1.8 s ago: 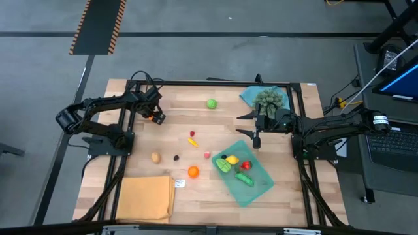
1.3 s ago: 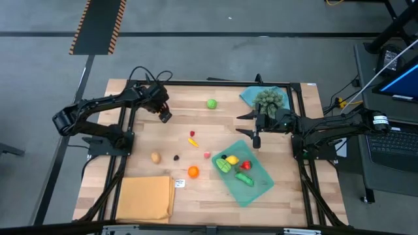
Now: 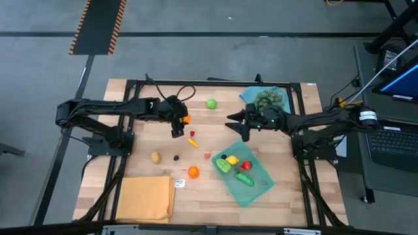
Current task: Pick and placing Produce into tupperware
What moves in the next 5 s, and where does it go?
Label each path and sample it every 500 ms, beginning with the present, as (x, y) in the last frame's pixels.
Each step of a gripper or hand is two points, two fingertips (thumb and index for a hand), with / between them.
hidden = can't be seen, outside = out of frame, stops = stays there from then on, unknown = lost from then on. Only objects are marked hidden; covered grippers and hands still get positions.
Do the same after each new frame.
orange toy pumpkin: (185, 118) (193, 118) (194, 119) (195, 120) (195, 121) (196, 121) (198, 123) stops
robot's left gripper: (186, 113)/(188, 123) (193, 113)/(194, 123) (196, 115)/(197, 126) (197, 115)/(197, 125) (196, 115)/(197, 126) (196, 115)/(197, 126) (200, 120)/(200, 130) stops
robot's right gripper: (226, 124)/(227, 117) (214, 124)/(216, 118) (210, 122)/(211, 117) (208, 124)/(209, 119) (208, 127)/(209, 121) (208, 129)/(209, 119) (207, 128)/(209, 118) (205, 126)/(208, 118) (199, 126)/(201, 118) (198, 127)/(200, 122) (198, 129)/(200, 124)

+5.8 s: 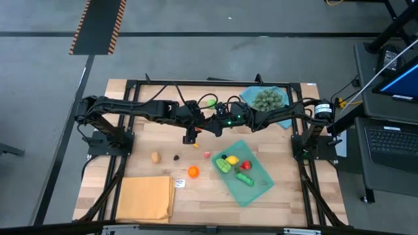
orange toy pumpkin: (198, 127) (198, 127) (199, 130) (212, 123) (227, 127) (236, 132) (238, 141) (244, 149) (250, 155) (249, 168) (246, 182)
robot's left gripper: (201, 117)/(201, 129) (199, 116)/(199, 129) (190, 109)/(191, 122) (184, 110)/(186, 123) (189, 118)/(189, 131) (190, 122)/(190, 135) stops
robot's right gripper: (198, 129)/(199, 125) (199, 129)/(199, 126) (200, 133)/(200, 129) (212, 127)/(211, 122) (231, 131)/(230, 122) (237, 138)/(235, 128) (239, 146)/(237, 137) (244, 154)/(242, 144) (252, 159)/(251, 149) (253, 174)/(251, 164) (249, 188)/(247, 179)

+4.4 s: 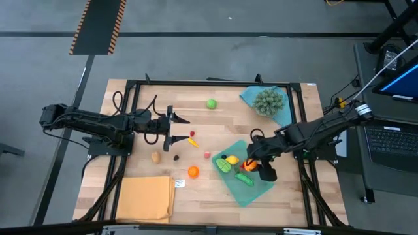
orange toy pumpkin: (250, 165) (247, 181) (245, 188) (242, 189) (241, 190) (243, 193) stops
robot's right gripper: (253, 171)/(251, 162) (250, 186)/(247, 177) (247, 194)/(245, 185) (245, 194)/(242, 186) (244, 194)/(241, 184) (244, 195)/(241, 184) (244, 194)/(241, 182) (236, 173)/(235, 160) (226, 160)/(225, 148) (224, 139)/(227, 127) (224, 127)/(228, 117)

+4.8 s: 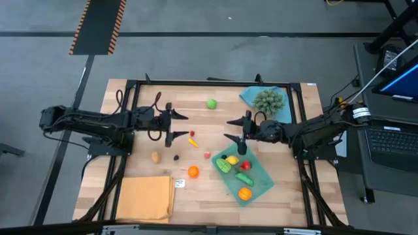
robot's right gripper: (224, 134)/(227, 123) (221, 125)/(224, 114) (220, 110)/(222, 100) (213, 112)/(216, 102) (214, 113)/(216, 102) (213, 113)/(216, 101) (214, 113)/(216, 101) (214, 104)/(217, 92) (212, 106)/(213, 96) (211, 104)/(213, 93) (213, 108)/(215, 97)

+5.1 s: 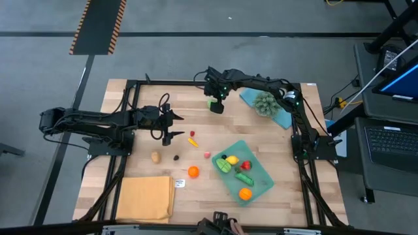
round green toy vegetable: (212, 104) (212, 104) (212, 104) (212, 104) (212, 104) (212, 103) (212, 103) (212, 99) (213, 95) (221, 99) (236, 112)
human hand: (232, 221)/(236, 223) (231, 220)/(235, 222) (229, 219)/(233, 222) (229, 219)/(233, 222) (229, 219)/(232, 223) (229, 221)/(232, 224) (229, 222)/(233, 225) (231, 226)/(234, 228) (232, 230)/(235, 230) outside outside
robot's right gripper: (213, 108)/(215, 98) (211, 109)/(213, 98) (211, 111)/(213, 101) (209, 110)/(212, 100) (210, 108)/(212, 100) (210, 108)/(212, 100) (210, 108)/(212, 101) (210, 104)/(212, 97) (211, 98)/(214, 90) (218, 105)/(221, 96) (233, 117)/(235, 108)

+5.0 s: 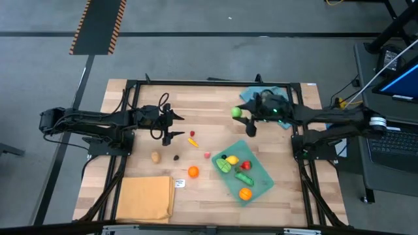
round green toy vegetable: (236, 112) (243, 131) (244, 137) (244, 145) (242, 147) (242, 148) hidden hidden hidden hidden hidden
robot's left gripper: (185, 120)/(185, 132) (189, 126)/(186, 139) (190, 131)/(186, 144) stops
robot's right gripper: (233, 117)/(235, 108) (241, 137)/(240, 127) (243, 144)/(241, 133) (244, 151)/(241, 141) (242, 153)/(239, 143) (240, 152)/(240, 142) (240, 154)/(240, 143) (238, 155)/(238, 146) (237, 151)/(239, 143) (237, 153)/(239, 143) (234, 151)/(237, 140)

